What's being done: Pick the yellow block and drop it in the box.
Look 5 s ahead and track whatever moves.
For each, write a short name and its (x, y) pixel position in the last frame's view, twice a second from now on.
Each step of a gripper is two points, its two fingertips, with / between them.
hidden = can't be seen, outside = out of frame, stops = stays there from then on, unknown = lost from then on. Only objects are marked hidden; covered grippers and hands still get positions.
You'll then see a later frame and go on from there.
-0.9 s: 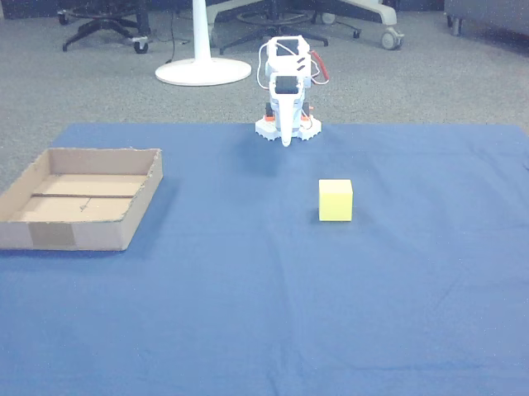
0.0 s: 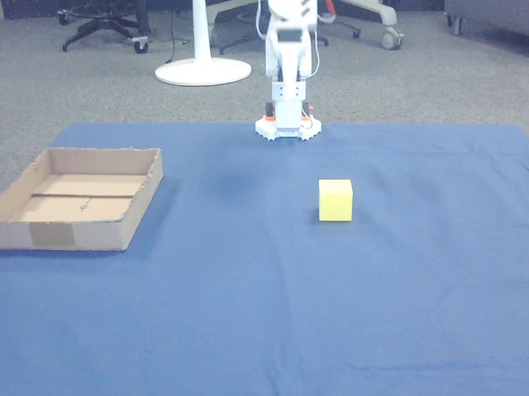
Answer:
yellow block: (336, 200) (336, 200) (315, 191) (211, 147) (107, 104) (86, 143) (86, 191) stops
white robot gripper: (290, 93)/(290, 97) (318, 153)/(314, 151) (317, 191)/(313, 186) (203, 142)/(210, 149) (89, 94)/(108, 111) (78, 106)/(98, 124) (161, 84)/(175, 94) (297, 141)/(296, 138) (294, 145)/(294, 142) (290, 146)/(290, 143) (287, 147)/(287, 144)

